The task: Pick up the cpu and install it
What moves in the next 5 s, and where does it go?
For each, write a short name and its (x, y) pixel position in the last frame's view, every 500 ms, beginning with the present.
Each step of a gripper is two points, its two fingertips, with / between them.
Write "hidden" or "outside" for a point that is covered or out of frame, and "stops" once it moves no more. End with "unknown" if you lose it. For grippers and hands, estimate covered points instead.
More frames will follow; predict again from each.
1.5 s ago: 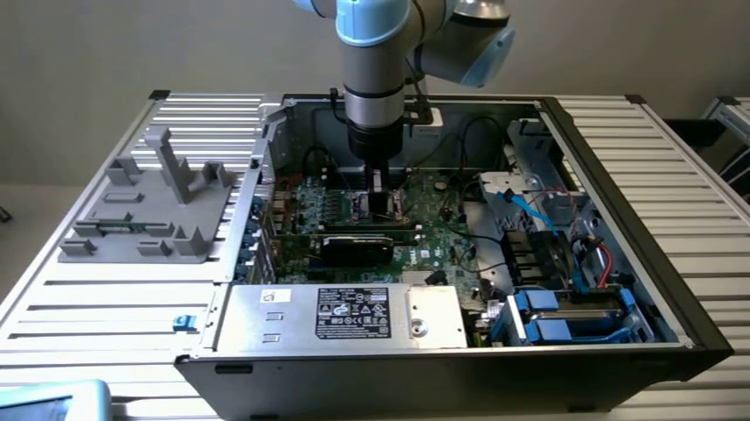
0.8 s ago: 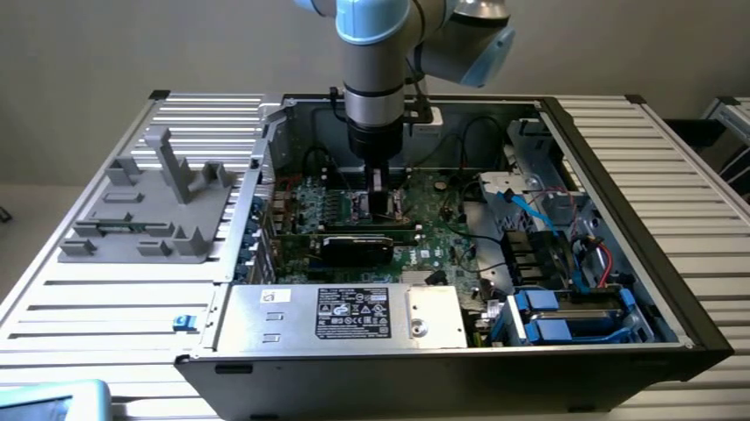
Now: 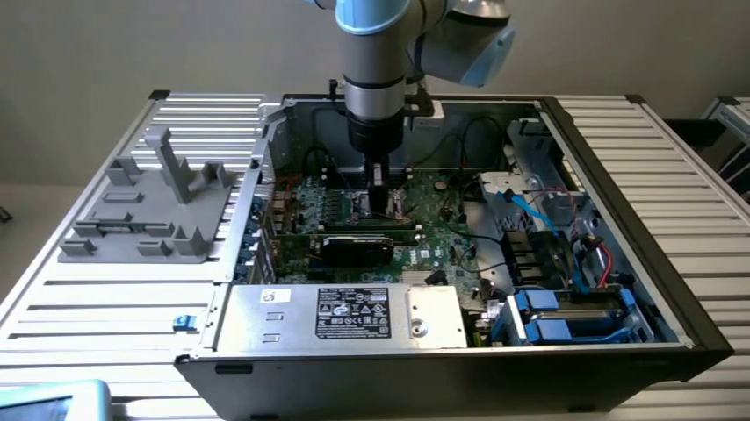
gripper: (378, 214)/(377, 190) (379, 204)/(377, 180) (380, 195)/(378, 171) (380, 190)/(379, 166) (380, 190)/(379, 166) (380, 188)/(379, 170) (380, 183)/(379, 176) (379, 180)/(379, 179) (383, 180)/(383, 180) stops

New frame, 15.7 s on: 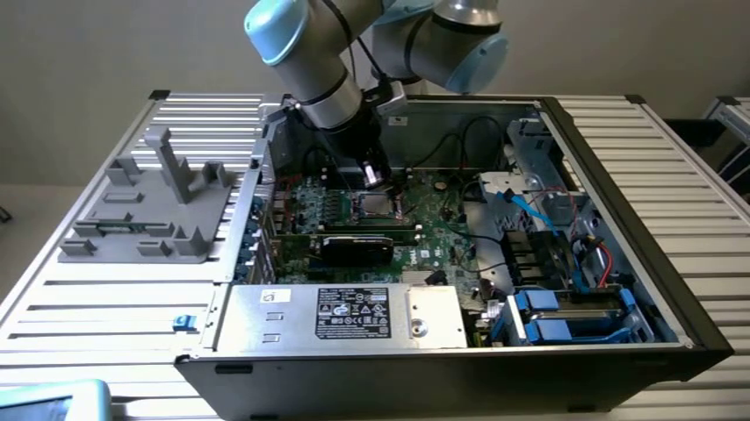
gripper: (394, 194)/(394, 193) (393, 193)/(393, 193) (394, 186)/(394, 185) (395, 177)/(394, 177) (394, 173)/(394, 173) (388, 174)/(388, 174) (387, 170)/(387, 169) (387, 165)/(387, 164) (386, 164)/(386, 164) (390, 164)/(390, 163) (398, 163)/(397, 163)

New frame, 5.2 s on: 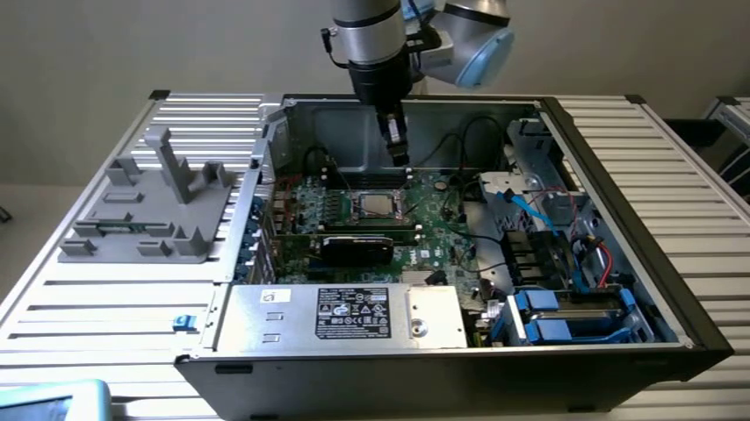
gripper: (401, 163)/(400, 163) (402, 164)/(402, 164) (404, 166)/(404, 165) (407, 166)/(407, 166) (412, 166)/(412, 166) (417, 167)/(417, 166) (423, 167)/(423, 167) (429, 167)/(429, 167) (434, 168)/(434, 168) (440, 169)/(439, 169) (442, 173)/(442, 172)

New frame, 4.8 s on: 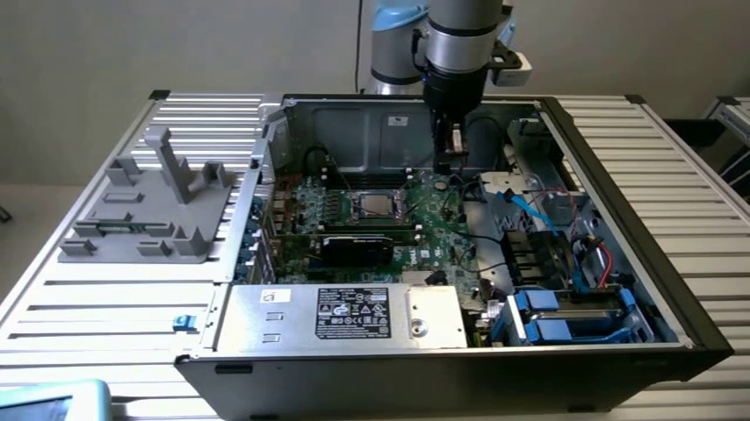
metal CPU socket cover frame: (405, 196) (405, 196) (405, 196) (405, 196) (404, 195) (401, 194) (396, 194) (387, 198) (378, 203) stops
gripper: (441, 171)/(441, 171) (442, 176)/(442, 175) (441, 179)/(441, 178) (439, 182)/(439, 181) (432, 183)/(432, 182) (423, 182)/(423, 182) (409, 183)/(409, 182) (395, 183)/(395, 182) (380, 183)/(380, 183) (370, 184)/(370, 184) (365, 189)/(365, 189)

